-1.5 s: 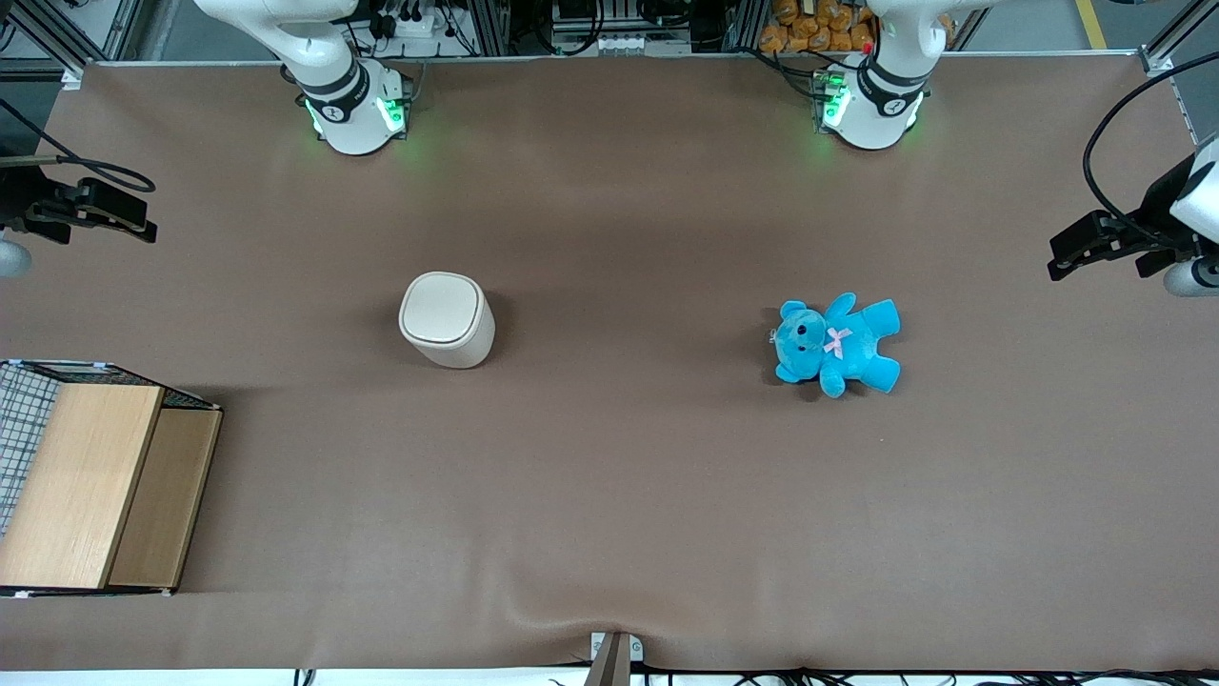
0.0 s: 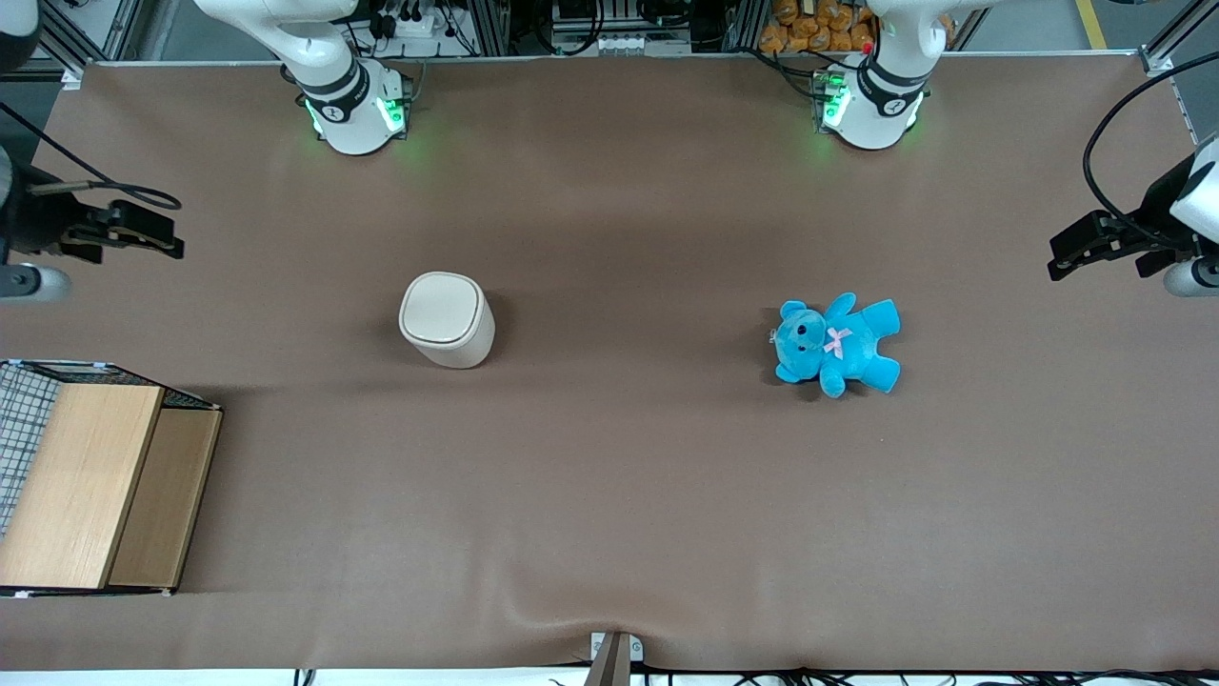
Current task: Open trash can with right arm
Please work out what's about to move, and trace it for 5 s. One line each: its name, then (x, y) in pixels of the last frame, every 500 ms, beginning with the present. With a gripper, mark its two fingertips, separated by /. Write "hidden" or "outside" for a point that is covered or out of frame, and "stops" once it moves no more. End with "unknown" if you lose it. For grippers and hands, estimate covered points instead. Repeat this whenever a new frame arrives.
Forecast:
left gripper: (183, 253)/(183, 244) (239, 278)/(239, 268) (304, 282)/(304, 274) (355, 289)/(357, 280) (389, 286)/(391, 278) (404, 286)/(406, 278) (420, 290)/(422, 282) stops

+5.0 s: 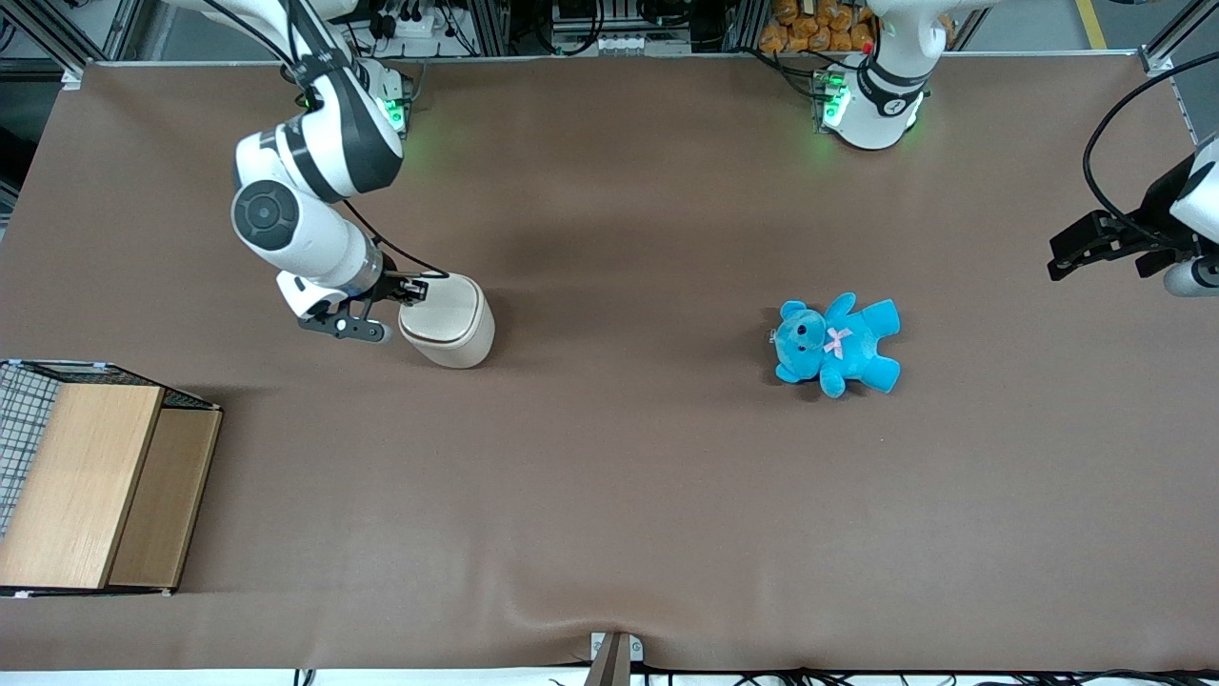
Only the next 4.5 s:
left gripper: (425, 297)/(427, 288) (419, 292)/(421, 282) (419, 279)/(423, 269) (394, 281)/(398, 271) (319, 284)/(323, 272) (219, 268)/(222, 257) (166, 227)/(169, 216) (150, 212)/(153, 201) (148, 227)/(151, 215) (147, 241)/(149, 230)

